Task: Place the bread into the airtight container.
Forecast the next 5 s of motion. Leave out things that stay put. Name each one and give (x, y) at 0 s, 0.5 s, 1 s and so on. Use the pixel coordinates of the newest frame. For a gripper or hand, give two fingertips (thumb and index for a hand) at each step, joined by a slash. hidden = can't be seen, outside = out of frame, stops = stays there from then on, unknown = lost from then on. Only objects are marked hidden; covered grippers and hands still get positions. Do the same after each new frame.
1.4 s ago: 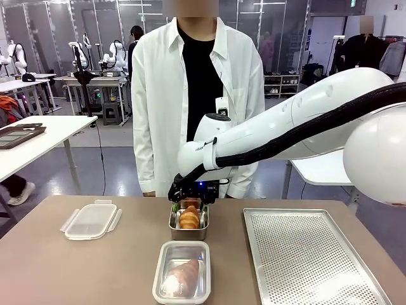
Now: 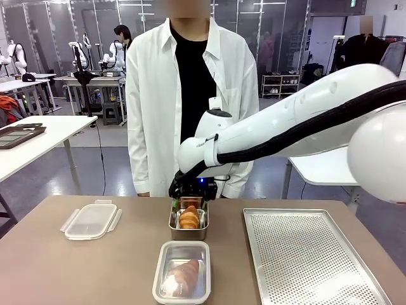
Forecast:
translucent plastic lid with clips: (91, 220) (91, 220) (91, 220) (91, 217) (177, 179) (189, 213) stops
human hand on the left: (151, 210)/(146, 217) (148, 208)/(143, 215) (124, 202)/(112, 207) (123, 207)/(110, 212) (153, 175)/(150, 182) (171, 206)/(163, 214) (172, 204)/(163, 212) (173, 205)/(164, 213) (181, 209)/(176, 219) (187, 212)/(185, 225) (176, 204)/(172, 217)
human hand on the right: (219, 208)/(223, 217) (216, 209)/(220, 217) (200, 185)/(201, 193) (178, 174)/(177, 184) (196, 178)/(193, 190) (206, 205)/(214, 213) (206, 204)/(215, 213) (205, 205)/(214, 219) (199, 202)/(203, 216) (190, 193)/(192, 202) (192, 184)/(194, 191)
robot's right gripper: (201, 208)/(176, 205) (229, 180)/(203, 177) (282, 147)/(255, 141) (348, 111)/(326, 107) (399, 119)/(374, 115) stops

